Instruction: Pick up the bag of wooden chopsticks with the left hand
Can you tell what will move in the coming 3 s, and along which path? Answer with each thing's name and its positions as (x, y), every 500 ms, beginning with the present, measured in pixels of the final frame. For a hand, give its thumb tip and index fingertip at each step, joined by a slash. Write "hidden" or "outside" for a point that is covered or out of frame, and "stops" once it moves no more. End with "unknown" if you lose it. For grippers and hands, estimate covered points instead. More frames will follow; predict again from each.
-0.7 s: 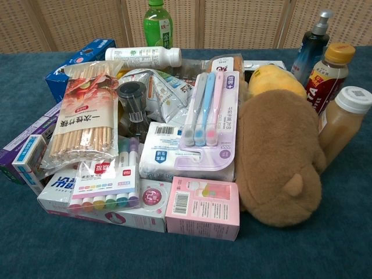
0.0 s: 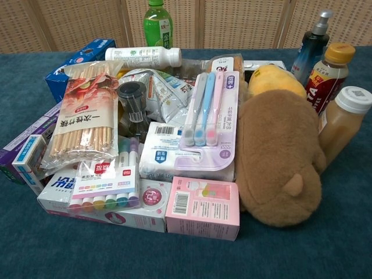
bag of wooden chopsticks: (85, 116) (85, 116) (87, 118) (88, 120) (72, 90) (48, 40) hidden
left robot hand: outside (0, 106)/(33, 44) (53, 117)/(100, 65) (71, 122)/(121, 80) outside outside outside

